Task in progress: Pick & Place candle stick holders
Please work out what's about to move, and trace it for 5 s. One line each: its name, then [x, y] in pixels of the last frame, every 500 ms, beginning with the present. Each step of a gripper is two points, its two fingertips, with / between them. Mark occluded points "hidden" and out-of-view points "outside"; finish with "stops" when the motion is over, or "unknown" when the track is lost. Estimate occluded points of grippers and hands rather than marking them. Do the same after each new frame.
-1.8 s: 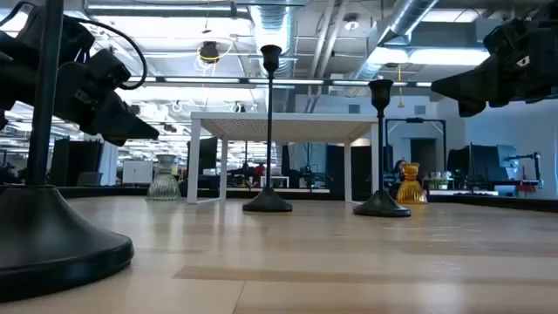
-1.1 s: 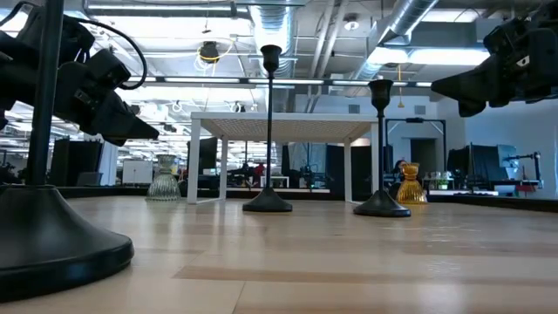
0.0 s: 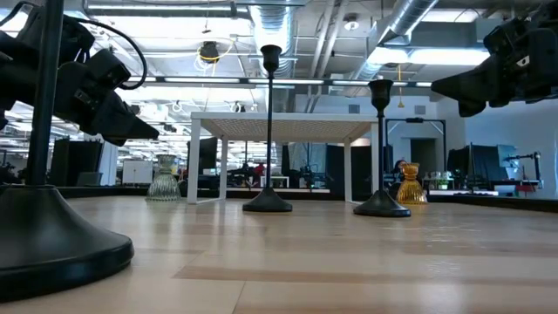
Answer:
robot's left gripper: [156, 137]/[156, 137] [156, 137]/[156, 137] [156, 137]/[156, 137] [156, 137]/[156, 136] [157, 136]/[156, 136] [158, 133]/[158, 133] [158, 133]/[158, 132] [159, 131]/[159, 130] stops

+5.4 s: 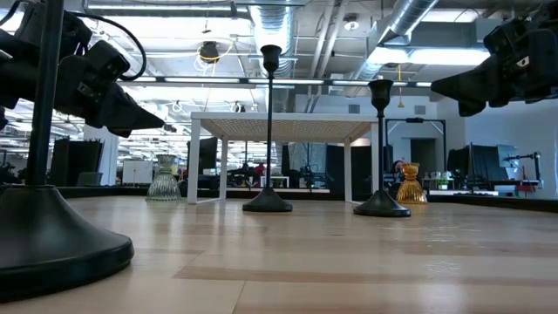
robot's left gripper: [161, 126]/[161, 126] [162, 124]/[162, 124] [165, 122]/[165, 122] [170, 115]/[169, 115] [164, 84]/[164, 83] [167, 65]/[167, 65] [198, 70]/[198, 70] [222, 73]/[222, 73] [236, 74]/[236, 74] [245, 82]/[245, 80] [262, 93]/[264, 89]
robot's right gripper: [432, 88]/[432, 88] [432, 88]/[432, 88] [432, 88]/[432, 88] [432, 86]/[432, 86] [432, 66]/[432, 66] [432, 61]/[432, 61] [432, 62]/[432, 62] [432, 65]/[432, 65] [432, 66]/[432, 66] [432, 71]/[432, 71] [432, 71]/[432, 71]

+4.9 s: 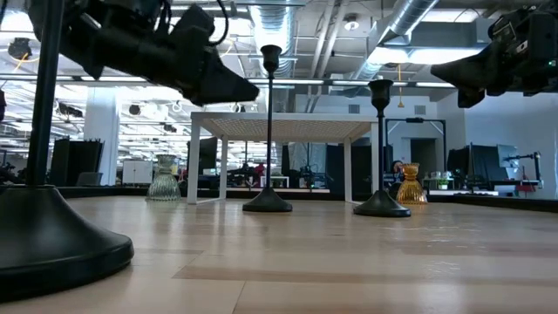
tall black candlestick holder: [269, 131] [269, 131] [266, 125] [250, 94] [234, 63] [223, 40] [229, 49] [236, 58] [243, 75] [247, 82] [249, 83]
robot's left gripper: [256, 95]/[257, 91] [270, 96]/[273, 92] [286, 100]/[289, 96] [289, 99]/[289, 98] [261, 60]/[262, 60] [233, 2]/[233, 1] outside [245, 34]/[245, 34] [252, 68]/[252, 68] [257, 76]/[257, 76] [255, 78]/[258, 76]
robot's right gripper: [432, 71]/[432, 71] [432, 71]/[432, 71] [432, 71]/[432, 71] [431, 72]/[431, 72] [431, 72]/[431, 72] [431, 72]/[431, 72] [431, 72]/[431, 72] [431, 73]/[431, 73] [429, 79]/[429, 79] stops

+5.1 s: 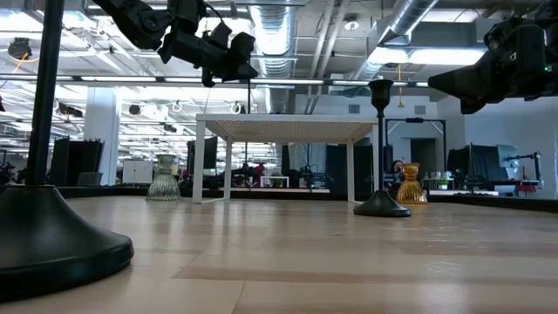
robot's left gripper: [256, 77]/[258, 76] [256, 77]/[258, 76] [256, 77]/[258, 76] [254, 78]/[260, 74] [249, 72]/[257, 67] [236, 62]/[240, 50] [210, 23]/[207, 13] outside outside [178, 24]/[178, 24] [168, 92]/[168, 92]

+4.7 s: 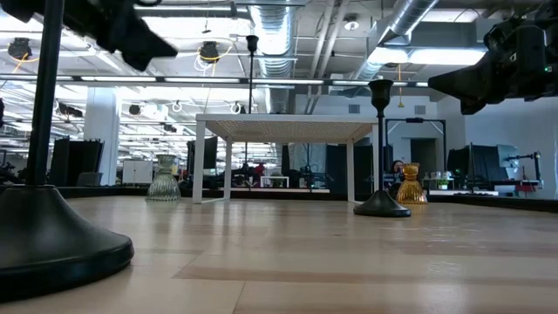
robot's left gripper: [174, 54]/[174, 54] [160, 118]/[160, 118] [147, 137]/[147, 137] [136, 160]/[136, 160] [135, 163]/[140, 165] [137, 169]/[156, 172] [154, 180]/[179, 178] [164, 181]/[191, 180] [166, 180]/[187, 180] [172, 178]/[182, 178] [160, 176]/[170, 177]

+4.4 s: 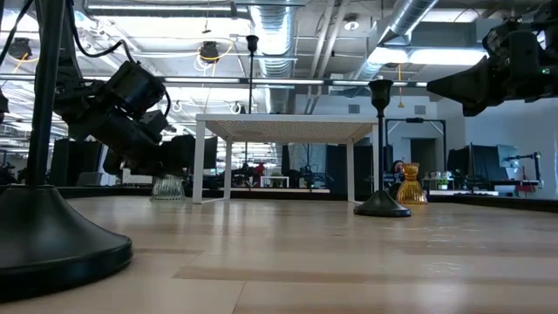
clear ribbed glass candle holder: [168, 179] [161, 172] [153, 165] [146, 159] [173, 101] [212, 64] [256, 70] [282, 93] [292, 102] [290, 105] [291, 106]
robot's left gripper: [171, 178]/[182, 178] [164, 178]/[174, 179] [151, 170]/[160, 171] [153, 152]/[162, 152] [176, 90]/[185, 91] [214, 49]/[221, 46] [269, 62]/[278, 59] [288, 84]/[296, 81] [296, 94]/[304, 91] [294, 98]/[302, 96] [296, 99]/[304, 96]

